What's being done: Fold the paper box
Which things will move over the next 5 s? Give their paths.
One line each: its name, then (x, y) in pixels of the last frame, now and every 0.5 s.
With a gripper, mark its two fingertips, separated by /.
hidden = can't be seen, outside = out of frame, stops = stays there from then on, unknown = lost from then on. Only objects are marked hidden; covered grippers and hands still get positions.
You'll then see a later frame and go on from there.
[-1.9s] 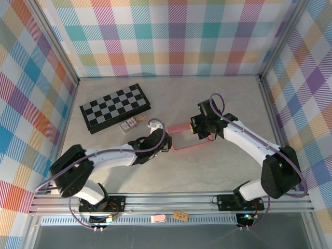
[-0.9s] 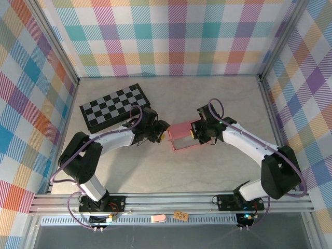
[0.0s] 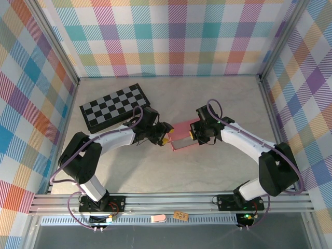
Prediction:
robot's left gripper: (168, 140)/(173, 132) (171, 140)/(173, 136) (172, 137)/(173, 137) (169, 137)/(170, 136) (168, 138)/(169, 138) (167, 137)/(168, 136) (167, 136)/(168, 135) (167, 136)/(168, 134) (164, 138)/(168, 134) (157, 138)/(164, 135) (161, 136)/(167, 133)
robot's right gripper: (191, 135)/(191, 135) (191, 135)/(191, 136) (191, 136)/(193, 140) (199, 120)/(209, 130) (199, 130)/(207, 134) (198, 130)/(204, 133) (198, 132)/(206, 135) (198, 135)/(203, 138) (199, 137)/(200, 138) (199, 136)/(202, 137) (200, 132)/(209, 136)

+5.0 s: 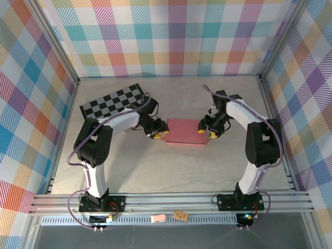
pink paper box: (186, 132) (186, 133) (186, 132) (185, 131) (185, 130) (184, 130) (184, 130) (184, 129) (182, 129) (182, 128) (182, 125)
robot's left gripper: (161, 136)/(167, 133) (163, 135)/(167, 133) (166, 134)/(168, 133) (166, 134)/(168, 133) (163, 127)/(169, 124) (165, 127)/(170, 125) (165, 130)/(169, 128) (166, 130)/(166, 130) (164, 131)/(164, 131) (163, 130)/(164, 129) (161, 106)/(168, 107)
robot's right gripper: (200, 132)/(209, 136) (201, 137)/(206, 139) (202, 138)/(204, 139) (203, 138)/(204, 138) (202, 136)/(202, 136) (202, 136)/(202, 136) (202, 136)/(202, 136) (199, 131)/(206, 134) (196, 120)/(203, 127) (191, 128)/(195, 132) (192, 124)/(194, 128)

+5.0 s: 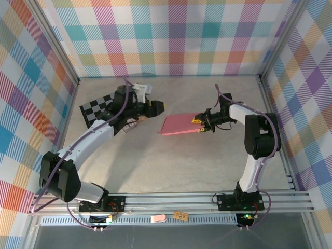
pink paper box: (182, 125) (183, 131) (183, 132) (183, 133) (183, 135) (181, 135) (181, 135) (182, 136) stops
robot's left gripper: (160, 105)/(166, 106) (171, 124)/(176, 137) (170, 127)/(173, 143) (174, 128)/(176, 139) (174, 134)/(175, 142) (174, 136)/(176, 144) (149, 125)/(157, 123) (158, 140)/(165, 135) (160, 140)/(166, 137) (163, 140)/(164, 140) (162, 140)/(162, 140)
robot's right gripper: (192, 123)/(194, 128) (193, 129)/(195, 134) (193, 130)/(195, 135) (193, 130)/(195, 136) (193, 121)/(198, 136) (193, 126)/(198, 137) (195, 128)/(201, 138) (196, 136)/(202, 145) (197, 137)/(203, 145) (197, 137)/(204, 146) (200, 126)/(209, 133)

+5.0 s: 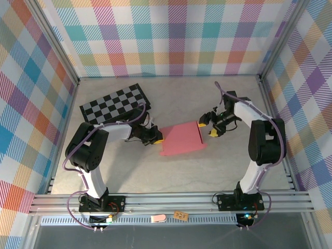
pink paper box: (182, 139) (181, 139) (178, 136) (180, 136) (183, 137) (183, 137) (182, 137) (181, 137) (178, 137) (172, 135) (169, 134)
robot's left gripper: (162, 140)/(162, 140) (161, 140)/(162, 140) (154, 136)/(158, 134) (169, 118)/(177, 127) (172, 133)/(173, 148) (177, 131)/(178, 141) (178, 133)/(179, 139) (174, 136)/(175, 141) (170, 136)/(171, 140) (164, 133)/(165, 138) (161, 133)/(162, 137)
robot's right gripper: (199, 126)/(208, 134) (193, 134)/(201, 140) (189, 134)/(192, 138) (194, 132)/(196, 137) (196, 135)/(198, 139) (197, 134)/(199, 139) (196, 130)/(201, 140) (203, 122)/(210, 133) (208, 119)/(213, 121) (197, 123)/(201, 120) (191, 123)/(195, 118)

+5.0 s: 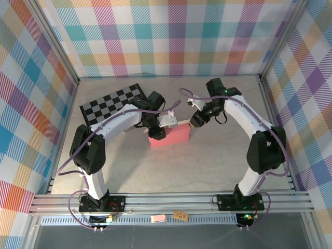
robot's left gripper: (161, 133)/(162, 137) (161, 133)/(162, 137) (161, 132)/(162, 137) (161, 132)/(162, 137) (161, 132)/(162, 136) (161, 132)/(163, 136) (162, 132)/(164, 136) (162, 132)/(164, 136) (160, 130)/(163, 135) (157, 125)/(163, 130) (155, 112)/(163, 116)
robot's right gripper: (191, 123)/(195, 118) (191, 123)/(193, 120) (189, 122)/(190, 121) (189, 122)/(190, 121) (190, 123)/(191, 122) (190, 122)/(190, 122) (189, 122)/(189, 122) (189, 123)/(189, 123) (186, 124)/(186, 124) (183, 124)/(183, 124) (182, 124)/(182, 124)

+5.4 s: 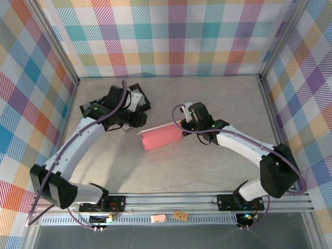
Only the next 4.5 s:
robot's left gripper: (139, 118)/(145, 119) (134, 135)/(140, 137) (136, 133)/(140, 134) (139, 133)/(140, 133) (141, 133)/(141, 133) stops
robot's right gripper: (182, 124)/(182, 124) (182, 124)/(182, 123) (181, 123)/(182, 123) (181, 123)/(182, 123) (182, 122)/(182, 122) (182, 121)/(182, 121) (182, 121)/(182, 121) (182, 121)/(182, 121) (182, 123)/(183, 122) (182, 129)/(190, 128)

